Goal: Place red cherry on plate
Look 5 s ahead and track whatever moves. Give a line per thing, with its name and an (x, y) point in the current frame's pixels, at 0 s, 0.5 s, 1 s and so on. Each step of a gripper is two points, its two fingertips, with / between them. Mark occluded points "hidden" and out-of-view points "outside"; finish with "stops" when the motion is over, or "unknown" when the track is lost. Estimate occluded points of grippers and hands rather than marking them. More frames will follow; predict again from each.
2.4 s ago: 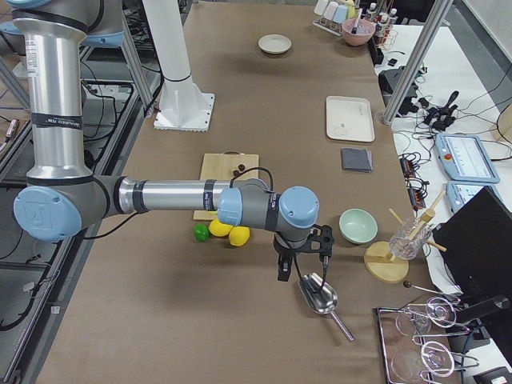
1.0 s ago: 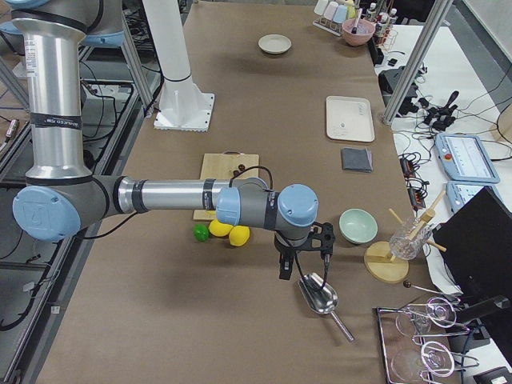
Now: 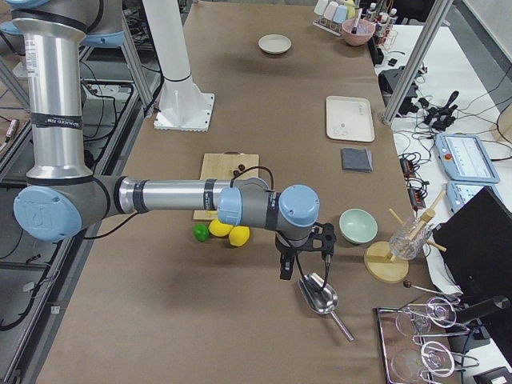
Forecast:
robot's left gripper: outside outside outside outside outside outside/(289, 4) (286, 17)/(284, 20) (281, 28)/(278, 32) (277, 35)/(274, 39) (275, 39)/(273, 41) (275, 39)/(273, 41)

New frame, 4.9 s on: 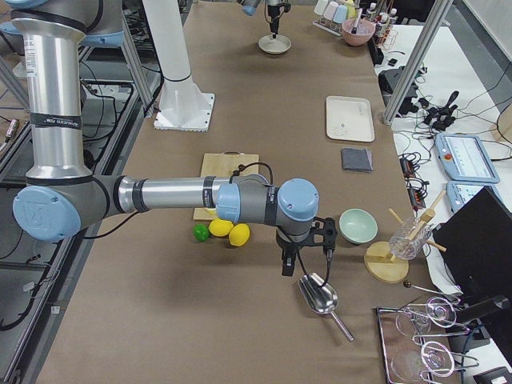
round cream plate: (274, 44) (278, 43) (281, 42) (284, 57) (287, 72) (288, 87) (277, 102) (270, 111) stops
robot's left gripper: (275, 39)/(273, 41) (274, 40)/(274, 40) (283, 36)/(283, 36) (297, 34)/(297, 34) (299, 50)/(299, 50) (281, 82)/(282, 82) (266, 98)/(266, 98) (272, 97)/(272, 99) (287, 83)/(291, 87) (299, 74)/(301, 80) (302, 71)/(304, 78)
robot's right gripper: (289, 240)/(287, 269) (290, 239)/(288, 269) (290, 239)/(288, 268) (292, 231)/(291, 261) (303, 197)/(305, 224) (306, 170)/(309, 194) (298, 151)/(300, 174) (290, 147)/(293, 168) (278, 142)/(281, 161) (258, 149)/(265, 166) (243, 151)/(249, 167)

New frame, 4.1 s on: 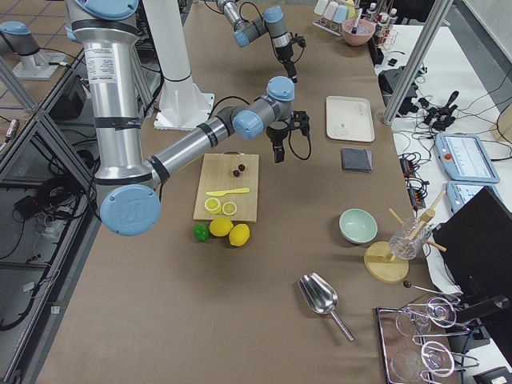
dark red cherry pair: (239, 170) (239, 170) (239, 170) (239, 170) (240, 169) (244, 165) (253, 151) (266, 129) (279, 107) (274, 108) (269, 110)
robot's left gripper: (291, 79)/(295, 84) (300, 72)/(302, 79) (302, 71)/(304, 78) (302, 72)/(303, 79) (301, 72)/(303, 79) (301, 72)/(303, 79) (303, 72)/(304, 78) (310, 66)/(312, 72) (318, 59)/(319, 66) (322, 52)/(324, 60) (323, 51)/(324, 60)
robot's right gripper: (273, 143)/(277, 162) (253, 150)/(260, 166) (240, 152)/(246, 168) (238, 156)/(244, 171) (239, 160)/(243, 172) (243, 163)/(245, 167) (255, 144)/(257, 149) (274, 111)/(275, 115) (281, 103)/(282, 107) (275, 111)/(276, 114) (269, 106)/(270, 110)

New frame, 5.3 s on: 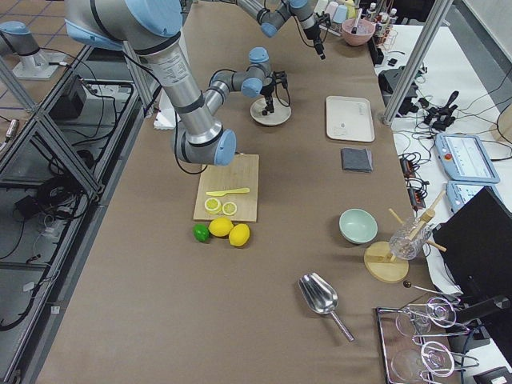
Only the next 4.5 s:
robot's left gripper: (322, 52)/(323, 60) (317, 47)/(317, 55) (320, 15)/(318, 22) outside outside outside stops
robot's right gripper: (270, 104)/(272, 113) (283, 91)/(284, 105) (299, 113)/(304, 128) (301, 169)/(307, 189) (285, 228)/(288, 256) (275, 250)/(275, 281) stops

